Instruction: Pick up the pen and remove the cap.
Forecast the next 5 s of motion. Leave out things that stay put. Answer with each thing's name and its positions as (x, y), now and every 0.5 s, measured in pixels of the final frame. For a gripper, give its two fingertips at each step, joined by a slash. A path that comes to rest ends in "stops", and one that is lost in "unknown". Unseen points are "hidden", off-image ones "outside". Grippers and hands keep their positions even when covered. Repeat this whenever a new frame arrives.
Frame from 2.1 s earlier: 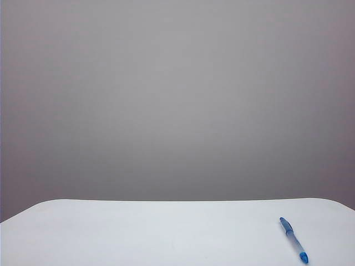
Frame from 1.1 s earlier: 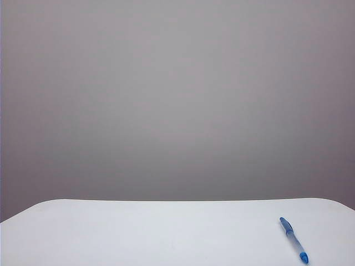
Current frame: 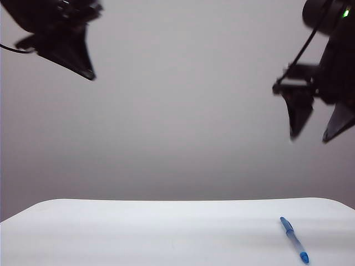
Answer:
blue pen: (294, 240) (294, 240) (294, 240) (293, 240) (279, 216) (243, 113) (230, 10) hidden (190, 2) stops
clear and blue pen cap: (287, 227) (287, 227) (287, 227) hidden (262, 203) (234, 131) hidden hidden hidden hidden hidden
robot's left gripper: (91, 78)/(92, 78) (105, 89)/(118, 84) (105, 89)/(117, 85) (104, 89)/(117, 85) (104, 89)/(117, 85) (125, 72)/(143, 55) outside outside outside outside outside
robot's right gripper: (292, 141)/(323, 142) (295, 223)/(329, 224) (287, 236)/(317, 237) (286, 254)/(309, 252) (286, 247)/(289, 247) (234, 111)/(236, 112) outside outside outside outside outside

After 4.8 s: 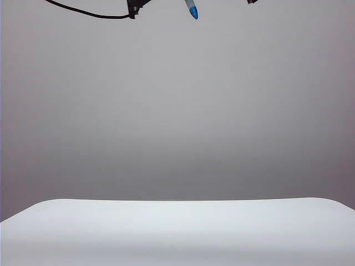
blue pen: (189, 1) (189, 1) (188, 1) (188, 1) (188, 1) (187, 2) (187, 8) (197, 33) (224, 90) (250, 159) (282, 211)
clear and blue pen cap: hidden hidden hidden hidden hidden hidden hidden hidden (86, 111) (80, 167) (67, 208)
robot's left gripper: outside outside outside outside outside outside outside outside (111, 81)/(114, 79) (84, 190)/(88, 190) (67, 235)/(71, 236)
robot's right gripper: outside outside outside outside/(178, 2) outside outside (175, 6)/(176, 10) (177, 20)/(178, 23) (219, 94)/(221, 95) (248, 186)/(251, 186) (289, 232)/(291, 232)

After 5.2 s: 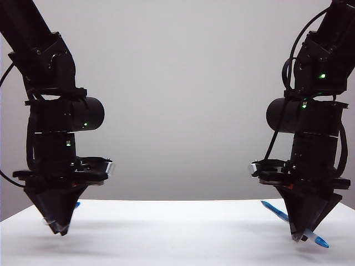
blue pen: (295, 224) (295, 238) (292, 244) stops
clear and blue pen cap: (62, 214) (70, 234) (91, 245) (107, 249) stops
robot's left gripper: (60, 234)/(64, 235) (53, 234)/(74, 237) (50, 228)/(78, 231) (48, 119)/(75, 117) outside outside outside outside outside outside outside
robot's right gripper: (297, 241)/(300, 240) (294, 242)/(309, 240) (292, 241)/(311, 238) (282, 120)/(291, 121) outside outside outside outside outside outside outside

